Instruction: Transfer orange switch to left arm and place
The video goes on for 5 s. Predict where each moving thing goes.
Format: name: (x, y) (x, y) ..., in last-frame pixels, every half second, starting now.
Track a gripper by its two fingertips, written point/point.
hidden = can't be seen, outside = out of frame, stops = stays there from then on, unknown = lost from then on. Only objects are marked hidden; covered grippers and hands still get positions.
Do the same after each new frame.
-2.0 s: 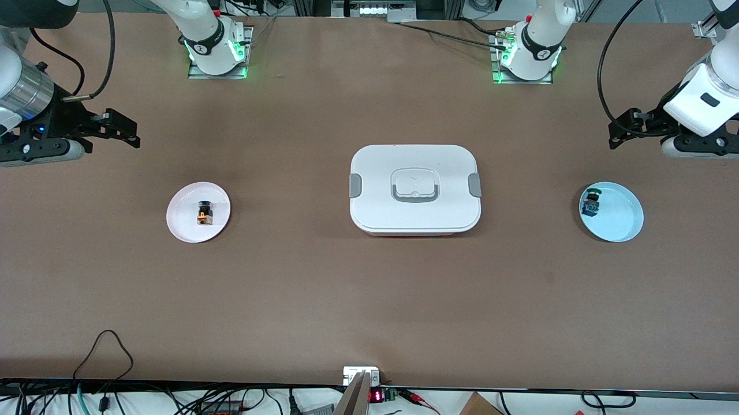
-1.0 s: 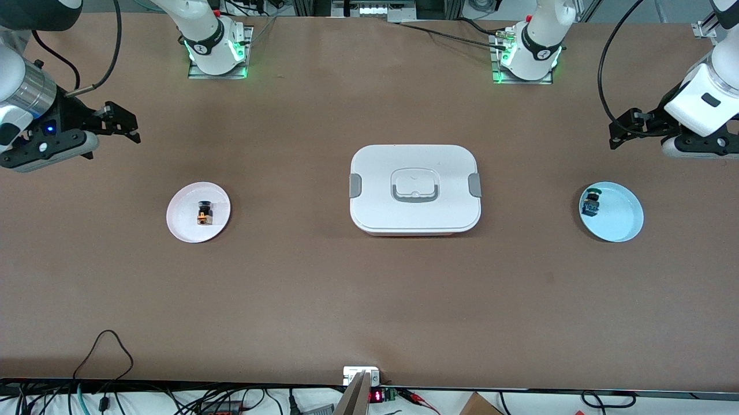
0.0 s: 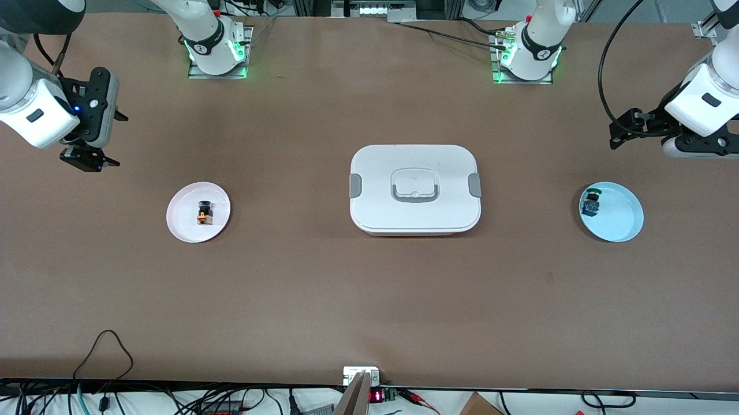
orange and black switch: (204, 213) (204, 213) (204, 213) (204, 213) (204, 213) (204, 213) (203, 213) (189, 211) (148, 177) (130, 152) (156, 142)
robot's right gripper: (115, 163)/(123, 122) (143, 196)/(145, 158) (173, 220)/(175, 187) (190, 227)/(192, 197) (200, 227)/(201, 199) (203, 229)/(204, 201) (205, 225)/(206, 204) (195, 224)/(196, 201) (149, 191)/(150, 163) (126, 167)/(128, 137) (162, 157)/(161, 126)

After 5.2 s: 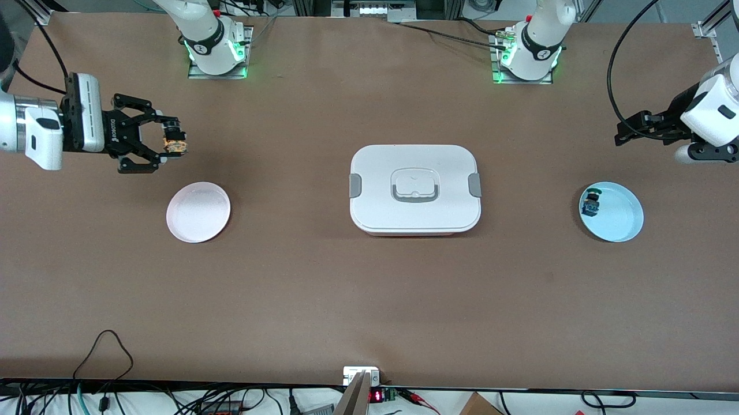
orange and black switch: (174, 138) (194, 146) (208, 146) (264, 161) (333, 167) (405, 141) (426, 129) stops
robot's left gripper: (618, 141)/(662, 141) (613, 139)/(658, 139) (610, 134)/(655, 135) (608, 132)/(652, 134) (607, 133)/(651, 134) (574, 110)/(611, 115) (515, 94)/(535, 106) (501, 97)/(503, 113) (490, 126)/(484, 138) (451, 123)/(445, 134) (429, 120)/(427, 131)
robot's right gripper: (180, 155)/(176, 124) (201, 160)/(196, 130) (215, 160)/(210, 131) (251, 175)/(249, 143) (337, 186)/(338, 152) (415, 156)/(418, 122) (430, 146)/(435, 112) stops

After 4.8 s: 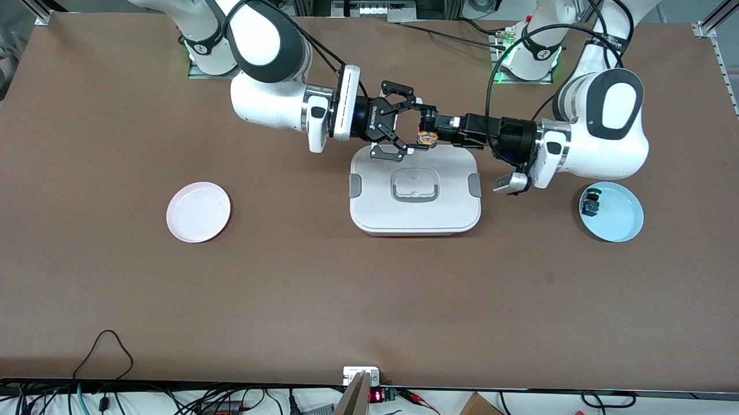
orange and black switch: (428, 128) (428, 127) (428, 127) (430, 128) (445, 136) (479, 154) hidden hidden hidden (622, 218) (624, 218)
robot's left gripper: (436, 122)/(433, 133) (425, 124)/(424, 130) (424, 125)/(423, 129) (425, 126)/(424, 130) (436, 131)/(437, 136) (474, 147)/(482, 155) (539, 165)/(548, 176) (623, 191)/(629, 203) (630, 217)/(632, 229) (624, 213)/(626, 224) (628, 202)/(630, 231)
robot's right gripper: (429, 147)/(435, 112) (430, 146)/(436, 111) (429, 146)/(435, 111) (422, 150)/(430, 105) (369, 152)/(373, 99) (252, 126)/(248, 74) (224, 121)/(218, 70) (190, 122)/(190, 73) (111, 116)/(137, 83) (91, 105)/(131, 89) (69, 113)/(113, 98)

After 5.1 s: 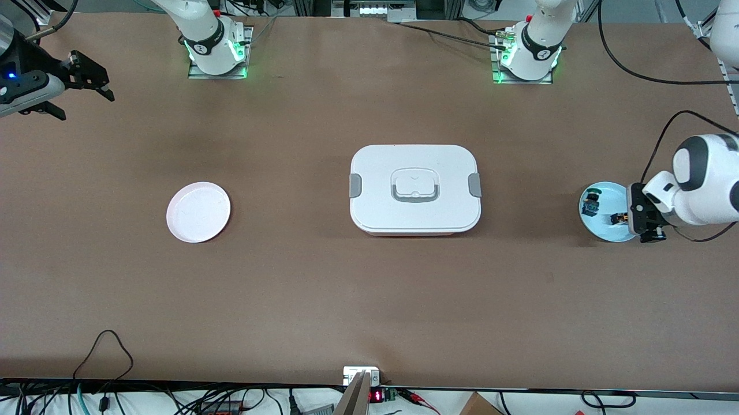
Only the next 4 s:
robot's left gripper: (632, 200)/(635, 230) (660, 159)/(672, 193) (643, 139)/(675, 165) (619, 171)/(665, 180) (625, 171)/(673, 173) (623, 152)/(670, 153) (619, 148)/(665, 149) stops
robot's right gripper: (66, 116)/(111, 99) (64, 115)/(110, 106) (96, 161)/(138, 156) (92, 162)/(136, 155) (89, 162)/(136, 154) (87, 162)/(134, 156) stops

